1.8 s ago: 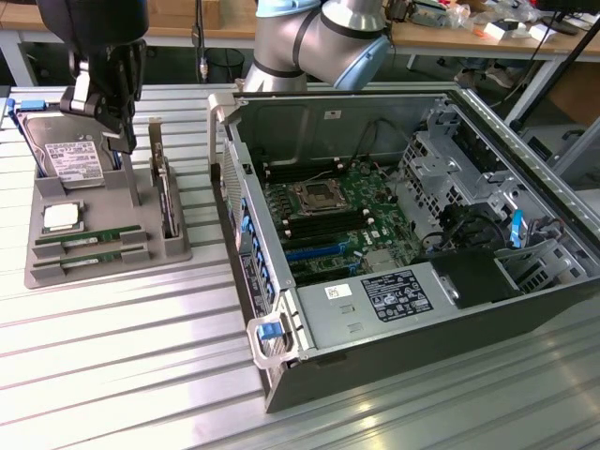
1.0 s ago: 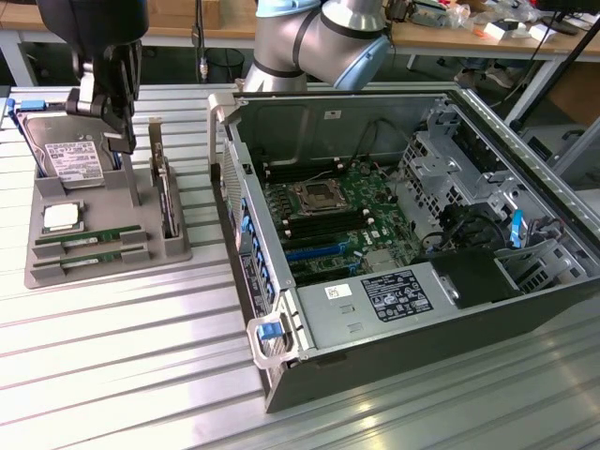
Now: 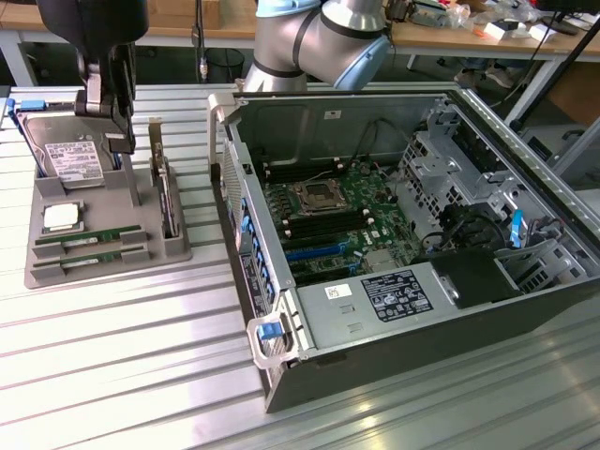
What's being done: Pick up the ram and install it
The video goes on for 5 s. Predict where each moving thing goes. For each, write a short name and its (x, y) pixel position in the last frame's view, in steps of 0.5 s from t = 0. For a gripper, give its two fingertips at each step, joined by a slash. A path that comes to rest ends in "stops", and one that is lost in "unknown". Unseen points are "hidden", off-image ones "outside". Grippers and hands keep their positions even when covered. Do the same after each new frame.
gripper: (125, 148)/(125, 149) (124, 149)/(124, 149) (124, 149)/(124, 149) (125, 143)/(124, 156) (125, 141)/(124, 158) (125, 142)/(124, 159) (123, 145)/(121, 162) (123, 148)/(122, 165) (124, 150)/(123, 168) (124, 153)/(123, 170) (125, 156)/(124, 173)

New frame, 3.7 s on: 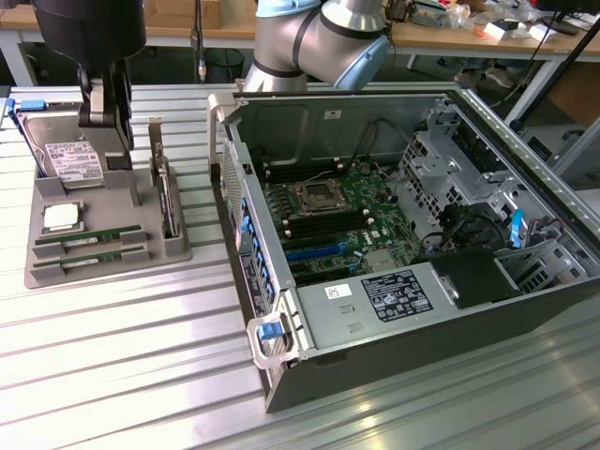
gripper: (124, 149)/(122, 166) (124, 152)/(123, 169) (125, 154)/(124, 172) (125, 157)/(124, 174) (126, 159)/(125, 176) (126, 161)/(125, 178) (127, 163)/(126, 180) (127, 165)/(126, 182) stops

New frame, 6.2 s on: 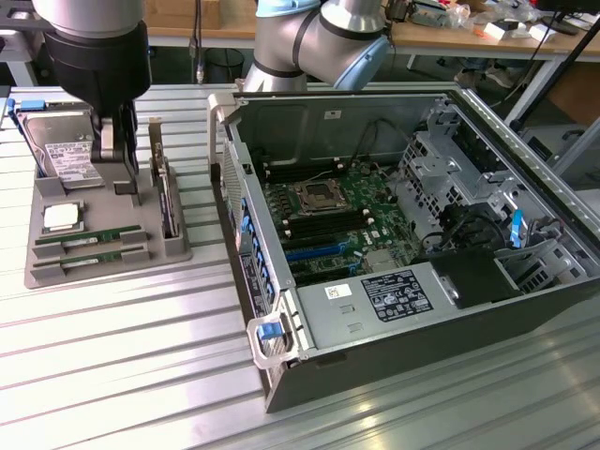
gripper: (129, 174)/(128, 191) (130, 176)/(129, 193) (130, 178)/(129, 195) (131, 180)/(130, 197) (131, 182)/(130, 199) (132, 184)/(131, 201) (132, 186)/(131, 203) (132, 187)/(132, 204) (133, 188)/(132, 205) stops

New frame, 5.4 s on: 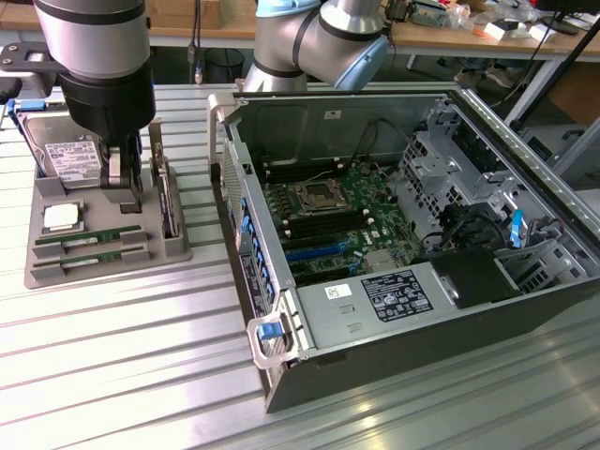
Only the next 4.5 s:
gripper: (134, 193)/(133, 209) (134, 194)/(133, 211) (135, 196)/(134, 212) (135, 197)/(134, 214) (135, 199)/(135, 215) (135, 200)/(135, 216) (136, 201)/(135, 218) (136, 203)/(136, 219) stops

